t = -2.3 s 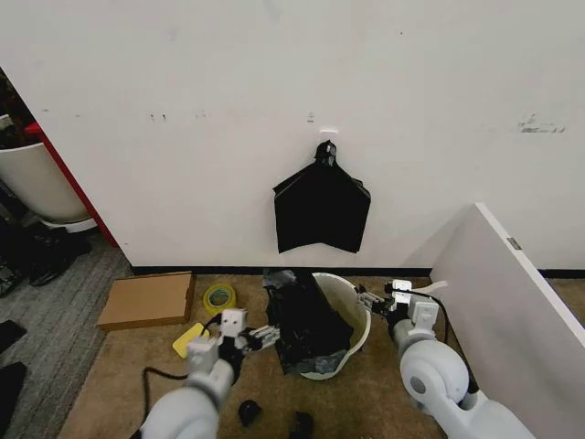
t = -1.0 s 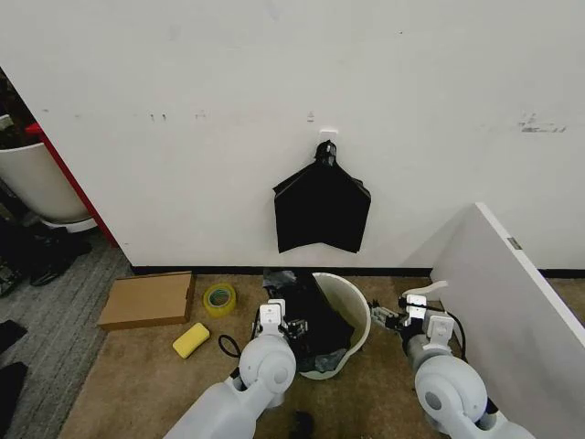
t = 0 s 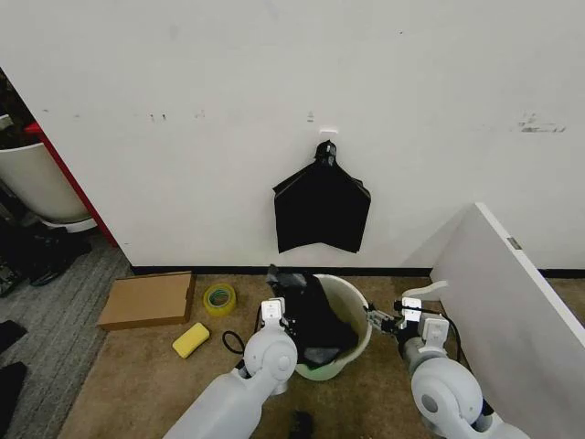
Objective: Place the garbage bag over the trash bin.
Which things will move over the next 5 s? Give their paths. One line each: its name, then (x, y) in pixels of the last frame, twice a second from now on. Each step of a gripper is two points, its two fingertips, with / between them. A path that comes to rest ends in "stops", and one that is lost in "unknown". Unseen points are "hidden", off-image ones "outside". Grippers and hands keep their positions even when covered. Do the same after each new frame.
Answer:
black garbage bag: (309, 318) (305, 315) (308, 312) (305, 315) (300, 321) (297, 326) (296, 328) (299, 324) (300, 323) (297, 325) (293, 327)
white trash bin: (321, 327) (316, 324) (319, 316) (316, 319) (310, 324) (309, 332) (310, 340) (308, 345) (304, 341) (299, 342) (297, 344)
robot's left gripper: (283, 317)/(285, 317) (277, 311)/(278, 311) (281, 298)/(281, 298) (278, 302)/(279, 302) (270, 308)/(271, 308) (270, 314)/(270, 314) (269, 318)/(270, 318) (268, 314)/(269, 314) (260, 313)/(261, 313) (255, 317)/(256, 317) (252, 322)/(253, 322)
robot's right gripper: (407, 309)/(372, 304) (410, 298)/(375, 294) (372, 279)/(335, 289) (336, 276)/(304, 292) (311, 279)/(292, 290) (304, 282)/(302, 283) (330, 273)/(330, 273) (350, 282)/(350, 282) (362, 278)/(356, 279) (364, 287)/(341, 286) (356, 298)/(325, 300)

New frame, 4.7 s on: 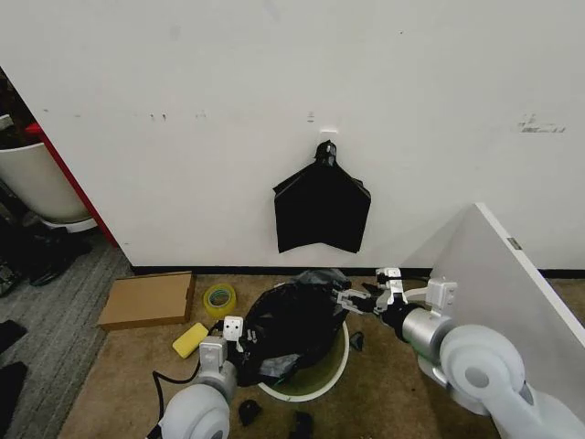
black garbage bag: (293, 327) (293, 327) (294, 327) (298, 325) (305, 329) (308, 330) (304, 324) (300, 320) (302, 309) stops
white trash bin: (296, 343) (297, 345) (296, 343) (297, 342) (303, 340) (305, 338) (301, 331) (296, 326) (299, 314) (303, 311) (303, 311)
robot's left gripper: (253, 319)/(253, 319) (252, 321)/(253, 321) (252, 320)/(252, 320) (252, 320)/(253, 320) (255, 316)/(256, 316) (260, 310)/(260, 310) (258, 313)/(258, 313) (251, 315)/(252, 315) (257, 308)/(257, 308) (261, 306)/(261, 306) (261, 306)/(262, 305)
robot's right gripper: (362, 283)/(332, 283) (353, 305)/(326, 305) (349, 308)/(341, 307) (349, 308)/(349, 308) (367, 319)/(367, 319) (367, 334)/(367, 334) (366, 320)/(360, 319) (398, 306)/(377, 298) (357, 325)/(332, 310) (325, 338)/(298, 324) (314, 338)/(297, 328)

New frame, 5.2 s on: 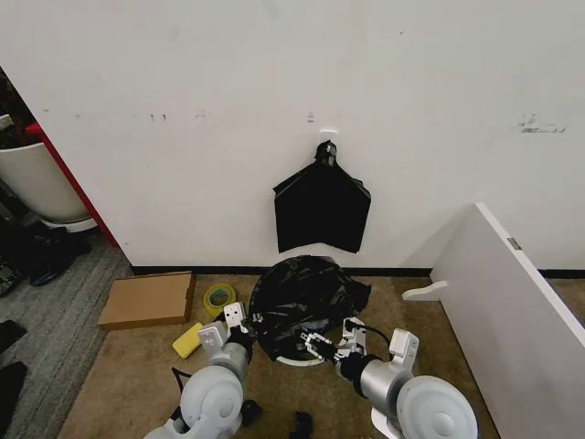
black garbage bag: (305, 306) (304, 307) (298, 305) (296, 305) (298, 304) (293, 303) (293, 310) (298, 323) (305, 325) (313, 327) (320, 329)
white trash bin: (303, 311) (303, 311) (298, 303) (296, 303) (297, 305) (292, 304) (292, 311) (298, 324) (305, 326) (311, 329) (318, 331)
robot's left gripper: (260, 306)/(261, 306) (260, 307)/(260, 306) (256, 298)/(257, 298) (252, 296)/(253, 296) (255, 306)/(256, 306) (249, 304)/(249, 304) (253, 301)/(254, 301) (258, 302)/(258, 302) (275, 305)/(275, 305) stops
robot's right gripper: (311, 337)/(299, 331) (304, 336)/(304, 336) (316, 360)/(316, 360) (324, 367)/(324, 367) (335, 353)/(335, 353) (348, 360)/(337, 360) (379, 345)/(347, 343) (383, 284)/(361, 285) (386, 282)/(368, 280) stops

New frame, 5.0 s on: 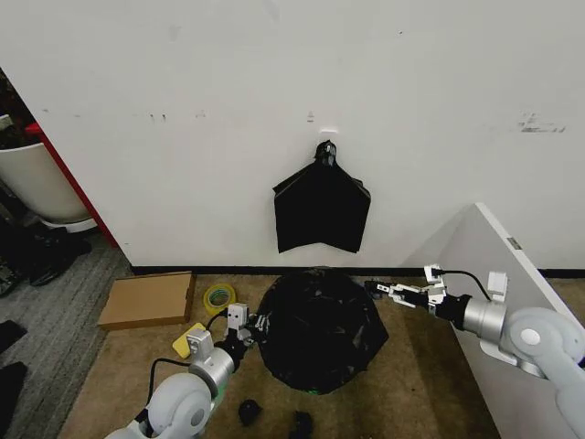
robot's right gripper: (383, 282)/(371, 280) (383, 282)/(369, 280) (375, 277)/(369, 276) (371, 278)/(371, 278) (376, 273)/(372, 272) (370, 276)/(370, 276) (374, 269)/(374, 269) (377, 270)/(375, 269) (377, 276)/(368, 273) (370, 275)/(369, 275) (370, 271)/(370, 271)

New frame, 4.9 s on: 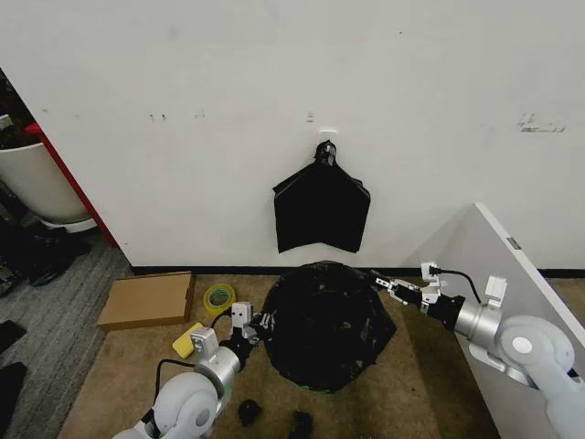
robot's left gripper: (279, 301)/(279, 301) (282, 300)/(282, 300) (284, 300)/(284, 300) (281, 304)/(281, 304) (269, 306)/(269, 306) (266, 304)/(266, 304) (279, 304)/(279, 304) stops
robot's right gripper: (369, 274)/(369, 274) (368, 277)/(368, 277) (368, 285)/(368, 285) (387, 271)/(379, 270) (410, 265)/(387, 262) (353, 299)/(340, 302) (321, 318)/(321, 318) (306, 323)/(306, 323) (310, 321)/(309, 321) (310, 321)/(310, 321) (319, 321)/(319, 322)

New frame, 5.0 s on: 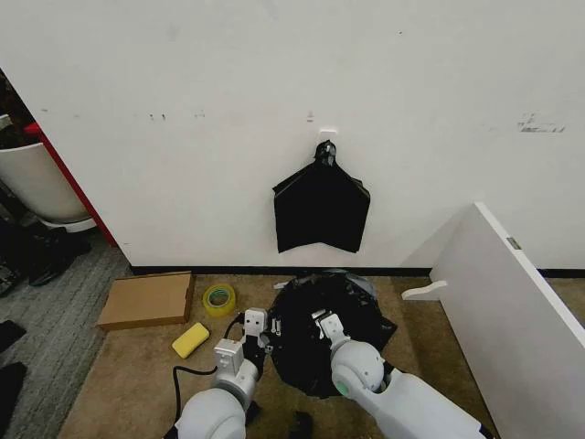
black garbage bag: (328, 333) (327, 331) (319, 330) (312, 329) stops
white trash bin: (324, 335) (324, 333) (317, 331) (310, 329) (304, 327) (303, 328) (308, 328) stops
robot's left gripper: (280, 304)/(280, 304) (280, 304)/(280, 305) (282, 307)/(283, 307) (268, 305)/(268, 305) (264, 317)/(264, 316) (257, 325)/(265, 321) (252, 307)/(278, 302) (215, 295)/(255, 298) (177, 295)/(225, 299) (181, 300)/(229, 302) (183, 298)/(231, 301)
robot's right gripper: (319, 321)/(319, 322) (304, 326)/(304, 326) (310, 324)/(310, 324) (303, 301)/(295, 305) (401, 263)/(369, 267) (421, 278)/(379, 280) (414, 279)/(372, 280) (433, 279)/(389, 278) (442, 300)/(392, 301) (444, 297)/(393, 297) (448, 295)/(395, 295)

